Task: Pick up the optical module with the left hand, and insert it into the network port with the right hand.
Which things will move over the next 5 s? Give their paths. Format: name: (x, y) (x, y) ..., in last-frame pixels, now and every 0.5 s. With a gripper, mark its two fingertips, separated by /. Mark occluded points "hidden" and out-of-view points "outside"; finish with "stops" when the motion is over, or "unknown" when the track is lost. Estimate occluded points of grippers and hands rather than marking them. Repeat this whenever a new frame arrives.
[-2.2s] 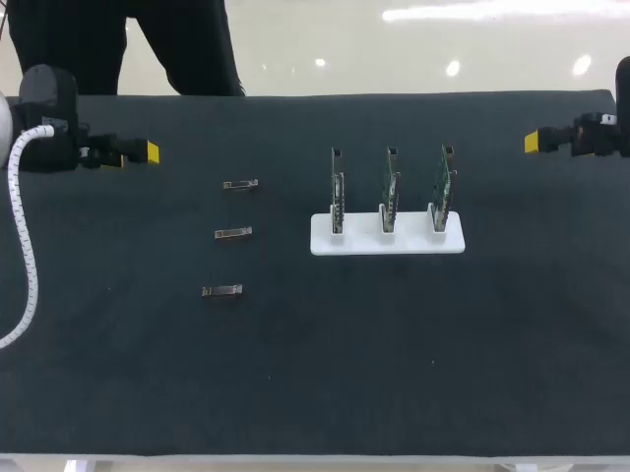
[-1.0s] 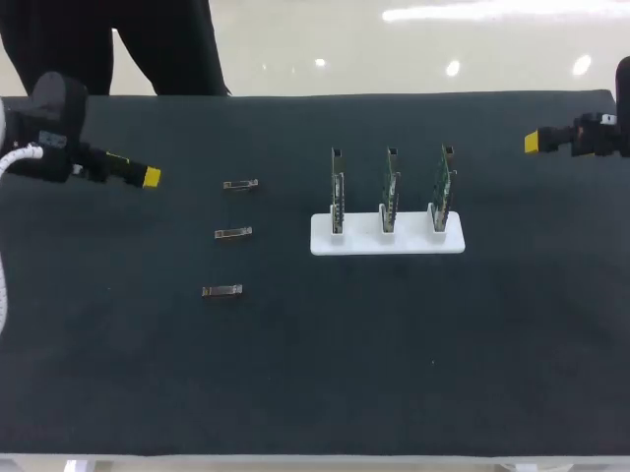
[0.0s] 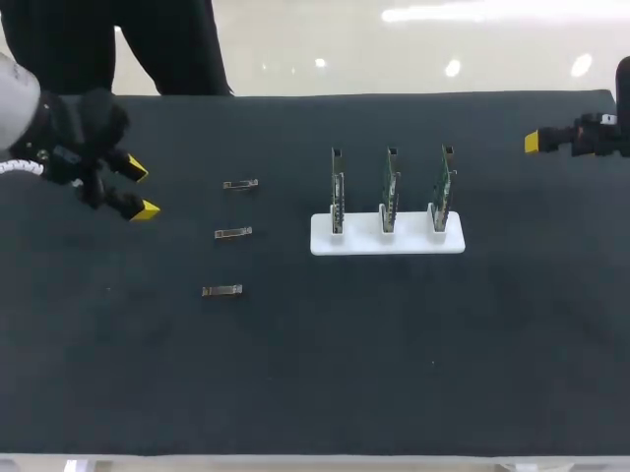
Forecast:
small metal optical module: (222, 290) (222, 290) (222, 290) (222, 290) (222, 290) (222, 290) (222, 290) (222, 290) (219, 284) (211, 253) (196, 220)
robot's left gripper: (139, 172)/(153, 218) (164, 192)/(162, 245) (188, 204)/(185, 252) (195, 223)/(194, 271) (202, 242)/(203, 289) (207, 253)/(206, 301) (209, 264)/(209, 310) (212, 273)/(212, 313) (202, 282)/(202, 302) (198, 251)/(199, 270) (176, 209)/(174, 230)

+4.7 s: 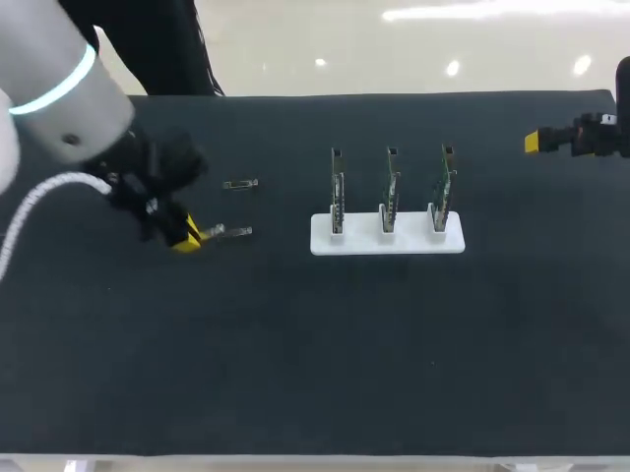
small metal optical module: (207, 235) (188, 210) (170, 186) (162, 162) (193, 139) (229, 124) (267, 118) (299, 120) (313, 124) stops
robot's left gripper: (192, 233)/(192, 253) (161, 189)/(158, 211) (147, 169)/(142, 190) (153, 159)/(148, 181) (186, 141)/(182, 164) (232, 126)/(229, 146) (272, 118)/(270, 138) (304, 128)/(301, 148) (315, 128)/(314, 148) stops
robot's right gripper: (530, 148)/(573, 151) (530, 148)/(573, 151) (530, 148)/(573, 151) (530, 148)/(573, 151) (530, 148)/(573, 151) (530, 148)/(573, 151) (530, 148)/(573, 151) (530, 148)/(573, 151) (530, 148)/(573, 151) (536, 147)/(571, 125) (531, 146)/(555, 111)

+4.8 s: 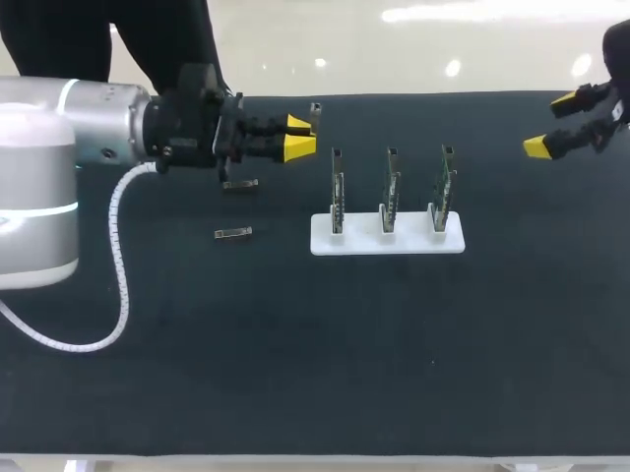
robot's right gripper: (530, 149)/(555, 113) (532, 145)/(555, 110) (507, 121)/(524, 83) (443, 116)/(463, 78) (440, 111)/(459, 74) (396, 114)/(409, 73) (342, 124)/(357, 80) (319, 135)/(330, 89) (316, 135)/(328, 91) (310, 135)/(319, 87) (305, 139)/(313, 90)

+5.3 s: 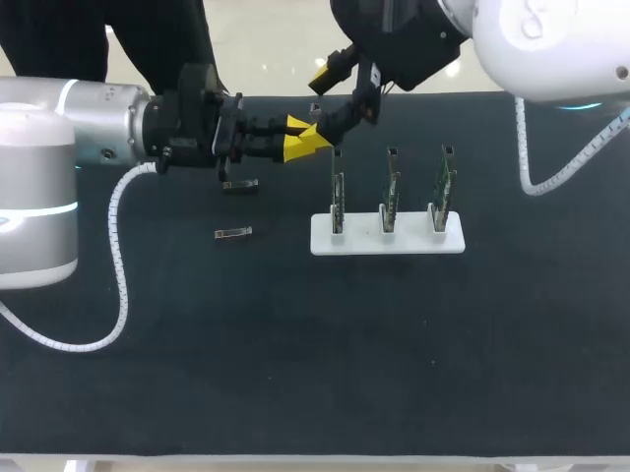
robot's left gripper: (316, 128)/(314, 148) (316, 128)/(314, 148) (316, 128)/(314, 148) (315, 129)/(313, 149) (315, 125)/(313, 152) (316, 115)/(312, 163) (316, 115)/(312, 163) (288, 121)/(284, 167) (210, 135)/(199, 183) (135, 129)/(114, 178) (130, 125)/(107, 172)
robot's right gripper: (307, 141)/(316, 91) (309, 123)/(313, 101) (307, 125)/(310, 106) (307, 119)/(308, 111) stops

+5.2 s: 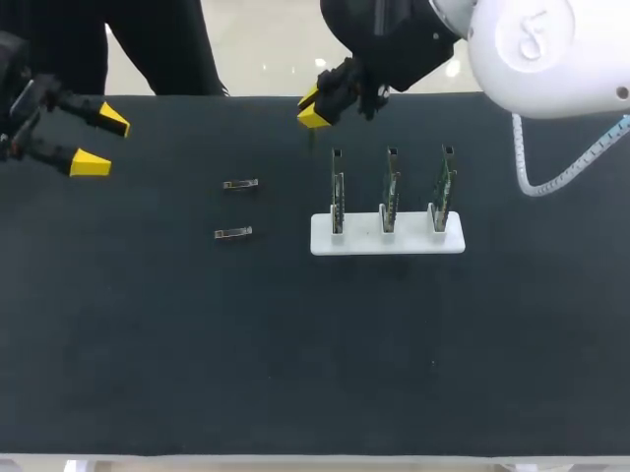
small metal optical module: (313, 127) (320, 124) (326, 117) (332, 120) (337, 125) (338, 128) (336, 130) stops
robot's right gripper: (306, 120)/(307, 112) (313, 118)/(314, 109) (320, 111)/(320, 103) (329, 115)/(328, 108) (330, 119)/(329, 112) (333, 124)/(331, 117) (329, 126)/(328, 120) (329, 124)/(328, 117) (331, 127)/(330, 120) stops

